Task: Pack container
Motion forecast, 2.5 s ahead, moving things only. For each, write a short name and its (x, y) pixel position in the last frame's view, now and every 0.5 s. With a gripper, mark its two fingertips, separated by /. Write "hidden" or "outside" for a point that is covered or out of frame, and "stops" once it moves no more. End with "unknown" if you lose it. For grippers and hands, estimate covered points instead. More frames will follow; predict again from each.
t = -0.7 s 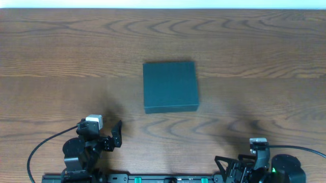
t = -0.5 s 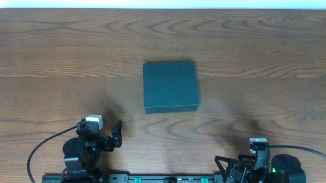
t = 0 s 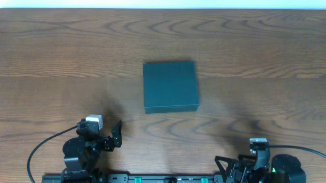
right gripper: (216, 157)/(254, 155) (215, 146)/(252, 144) (213, 135)/(250, 132) (212, 127)/(249, 123) stops

